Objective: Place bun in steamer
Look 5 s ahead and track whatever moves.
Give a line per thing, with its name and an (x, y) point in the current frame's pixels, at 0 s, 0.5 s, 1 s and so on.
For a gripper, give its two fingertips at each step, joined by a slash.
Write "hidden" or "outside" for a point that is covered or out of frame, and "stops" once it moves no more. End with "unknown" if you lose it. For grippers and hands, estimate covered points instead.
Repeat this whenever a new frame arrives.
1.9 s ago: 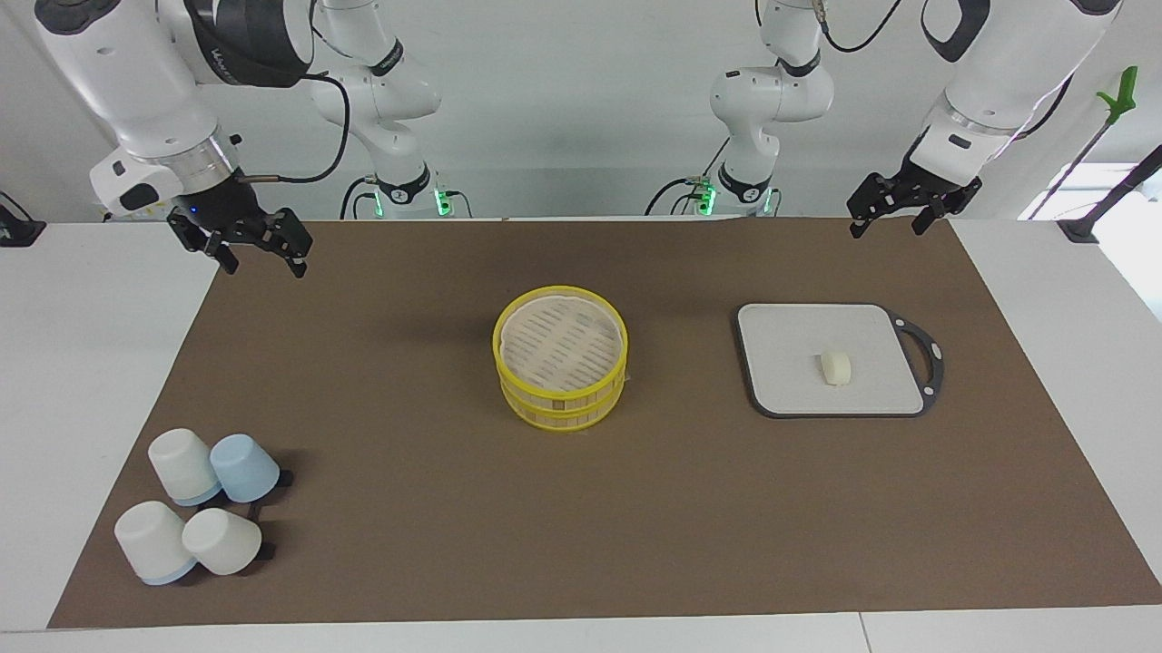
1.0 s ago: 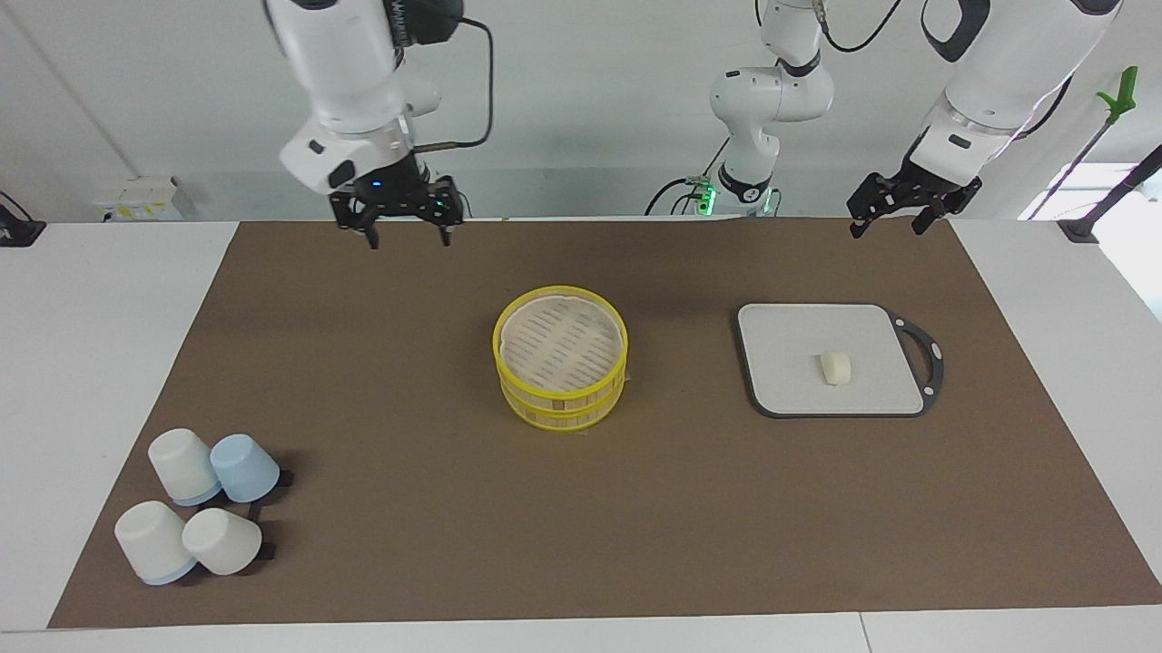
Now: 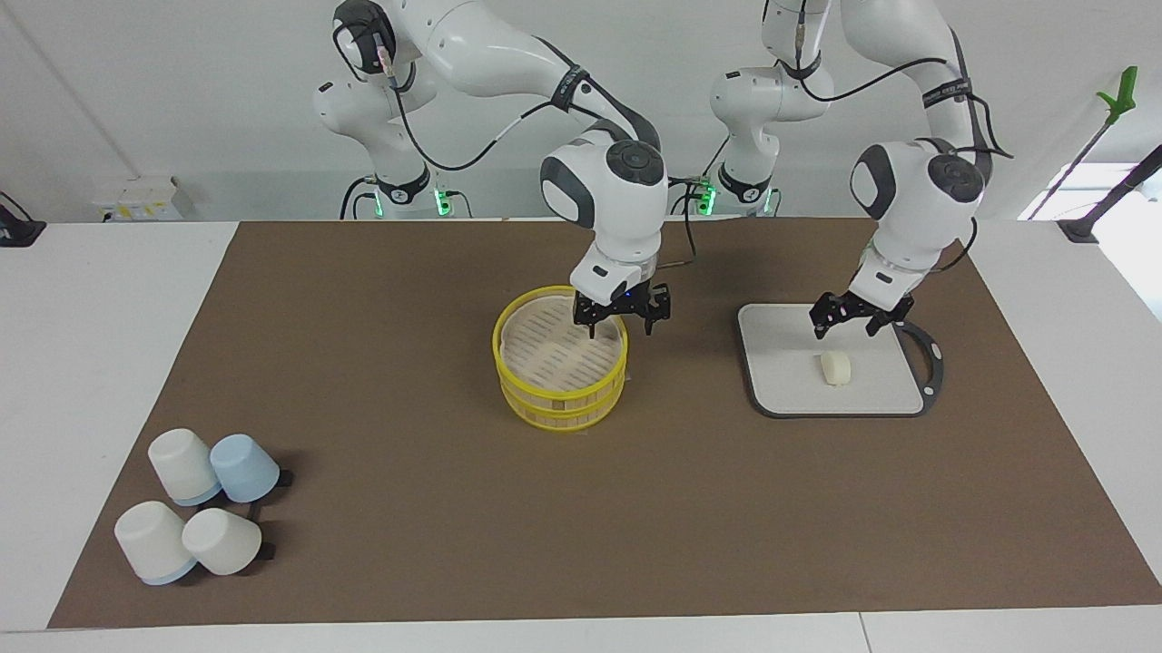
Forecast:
yellow-rimmed steamer lid: (561, 345) (561, 345) (560, 343) (535, 329) (395, 331) (278, 338) (291, 334) (300, 337) (373, 341) (535, 324) (559, 345)
small white bun: (835, 368) (835, 368) (835, 368) (835, 369) (780, 357) (635, 347) (574, 358) (576, 365) (576, 365) (576, 365) hidden
robot's left gripper: (819, 339)/(867, 336) (807, 367)/(853, 365) (811, 370)/(850, 368) (828, 371)/(834, 371) (798, 348)/(806, 347) (613, 343)/(621, 341) (563, 368)/(573, 366) (557, 371)/(590, 365) (652, 327)/(703, 312) (833, 276)/(888, 265) (842, 270)/(899, 261)
robot's right gripper: (593, 336)/(644, 333) (598, 333)/(629, 331) (605, 334)/(629, 332) (610, 327)/(615, 326) (453, 314)/(459, 313) (353, 307)/(358, 305) (367, 306)/(372, 304) (369, 307)/(374, 305) (442, 317)/(448, 315) (602, 308)/(606, 307) (621, 338)/(625, 337)

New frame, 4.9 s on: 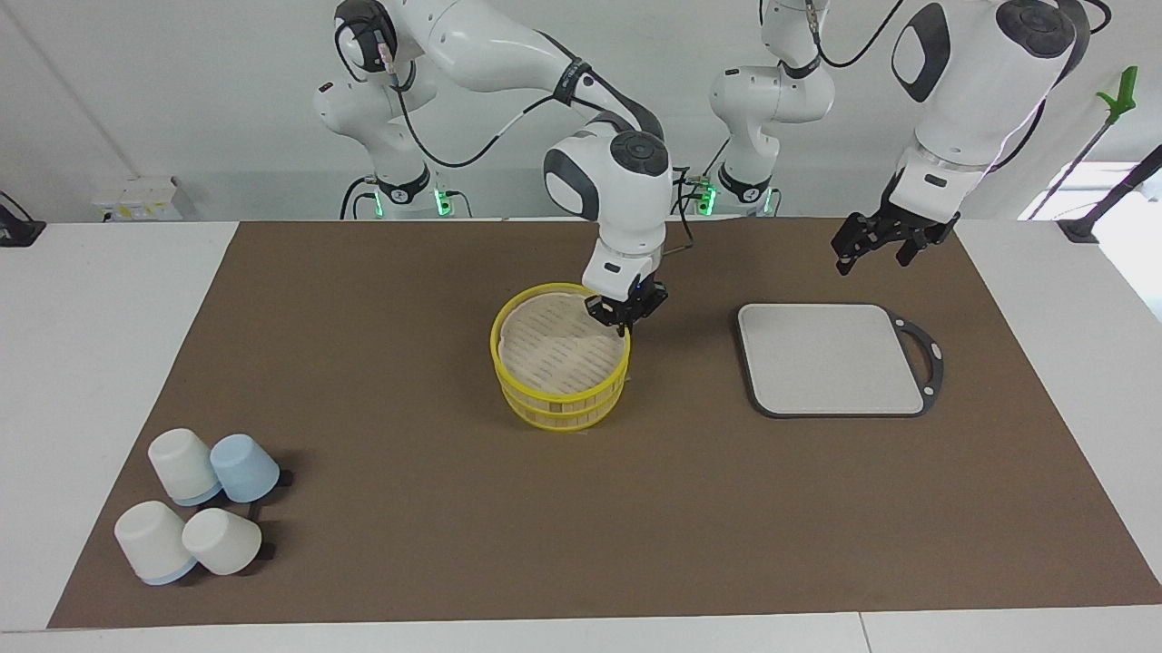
robot's left gripper: (843, 271)/(899, 261) (845, 263)/(902, 254) (847, 256)/(902, 248) (846, 246)/(903, 240) stops
robot's right gripper: (620, 337)/(625, 336) (618, 340)/(623, 339) (619, 338)/(623, 337) (616, 338)/(627, 336) (587, 345)/(625, 341) (426, 319)/(488, 323) (329, 265)/(393, 268) (287, 260)/(349, 263) (269, 271)/(332, 274) (268, 273)/(331, 276) (255, 272)/(319, 275)

